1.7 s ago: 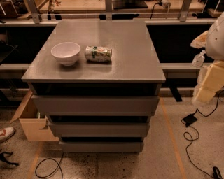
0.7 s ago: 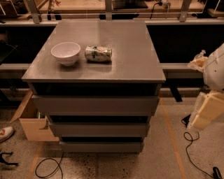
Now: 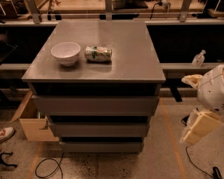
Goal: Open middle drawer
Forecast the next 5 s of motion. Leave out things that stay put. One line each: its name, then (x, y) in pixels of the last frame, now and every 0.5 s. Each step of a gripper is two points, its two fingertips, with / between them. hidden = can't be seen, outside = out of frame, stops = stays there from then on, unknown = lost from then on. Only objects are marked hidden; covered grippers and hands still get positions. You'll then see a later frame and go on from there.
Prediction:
robot gripper: (182, 80)/(183, 143) (167, 96)/(167, 154) (152, 112)/(151, 165) (144, 118)/(143, 168) (141, 121)/(139, 169) (135, 122)/(134, 167) (130, 123)/(130, 164) (128, 123)/(128, 162) (127, 123)/(127, 161) (125, 123)/(126, 160) (123, 121)/(124, 157)

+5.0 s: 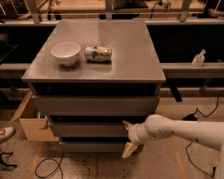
grey drawer: (99, 129) (99, 129) (99, 129) (99, 129) (99, 129) (99, 130) stops
robot gripper: (123, 121)/(124, 157) (121, 119)/(122, 154) (121, 117)/(121, 150) (120, 117)/(120, 146) (119, 118)/(119, 141) (119, 123)/(118, 136) (119, 125)/(119, 137) (119, 127)/(119, 139) (120, 129)/(120, 140) (121, 125)/(121, 142) (123, 118)/(123, 150)

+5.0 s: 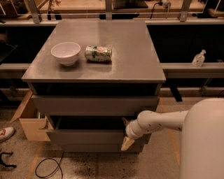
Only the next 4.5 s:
grey drawer: (99, 132) (99, 132) (99, 132) (99, 134) (98, 141) (98, 142) stops
robot gripper: (123, 118)/(123, 150) (122, 118)/(124, 152) (123, 122)/(125, 153) (127, 130)/(128, 153) (130, 145)/(132, 155) (131, 147)/(132, 157) (133, 149)/(134, 159) (134, 150)/(135, 159) (135, 145)/(137, 164) (137, 138)/(139, 170)

